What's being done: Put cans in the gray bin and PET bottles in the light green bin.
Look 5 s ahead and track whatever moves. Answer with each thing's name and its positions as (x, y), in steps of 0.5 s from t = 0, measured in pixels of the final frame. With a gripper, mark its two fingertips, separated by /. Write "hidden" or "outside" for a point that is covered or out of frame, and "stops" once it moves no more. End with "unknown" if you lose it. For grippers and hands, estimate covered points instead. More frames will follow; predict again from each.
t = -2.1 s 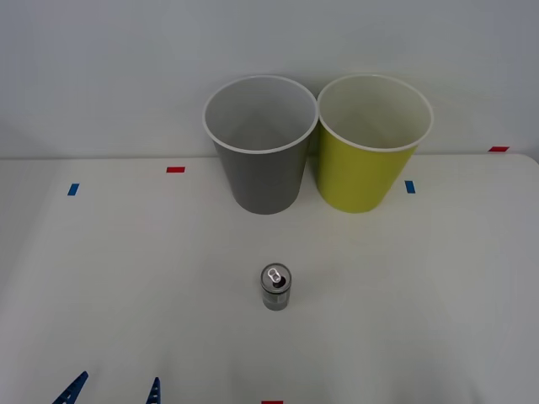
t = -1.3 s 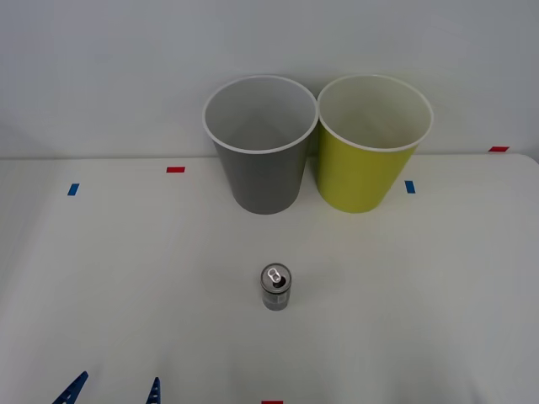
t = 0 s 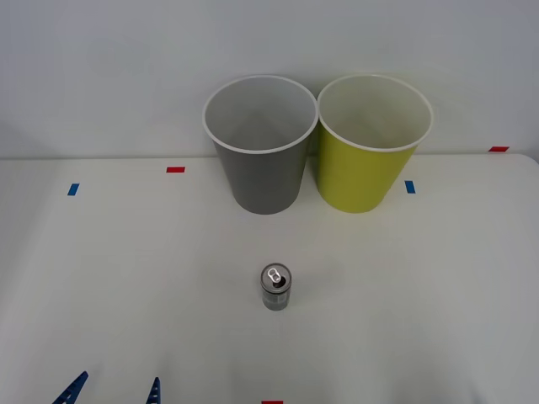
robot's left gripper: (154, 382)/(88, 376) (154, 382)/(88, 376) (161, 390)/(96, 381) (199, 383)/(140, 355) (231, 369)/(181, 328) (264, 345)/(220, 302) (279, 327)/(237, 286) (296, 318)/(256, 277) (303, 306)/(263, 267) (308, 299)/(268, 261) (295, 284)/(281, 271)

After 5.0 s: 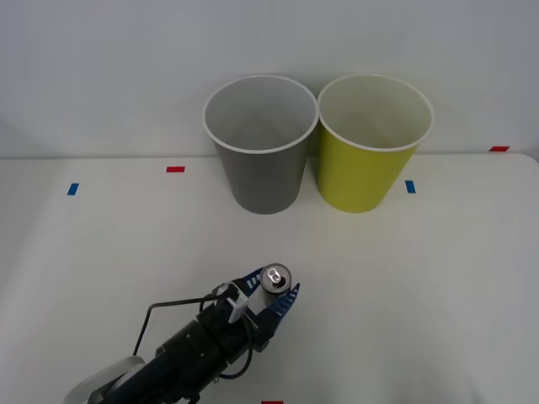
small drink can: (276, 287) (276, 288) (276, 274) (263, 239) (236, 204) (211, 147) (213, 83) (250, 62) (266, 65) (268, 87) (270, 109)
robot's left gripper: (295, 284)/(281, 271) (289, 279)/(288, 278) (290, 263)/(288, 262) (276, 228)/(275, 227) (248, 196)/(246, 194) (218, 131)/(216, 130) (231, 69)/(229, 68) (269, 52)/(267, 51) (279, 53)/(277, 52) (272, 57)/(271, 56) (279, 58)/(276, 57)

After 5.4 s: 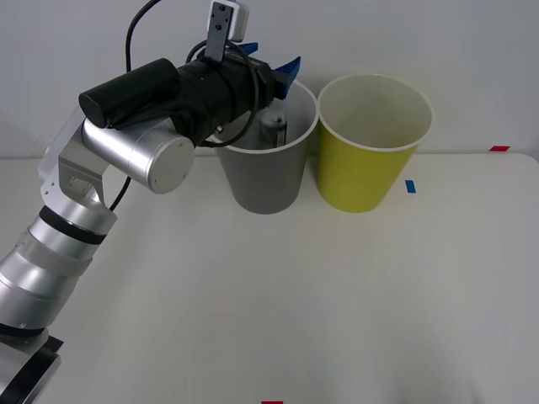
robot's left gripper: (297, 62)/(258, 48) (287, 63)/(235, 40) (252, 111)/(200, 84) (229, 189)/(177, 159) (213, 235)/(161, 209) (211, 245)/(156, 226) (192, 307)/(135, 287) (167, 357)/(107, 338) (144, 380)/(75, 367) (138, 399)/(66, 389) (138, 399)/(66, 389)

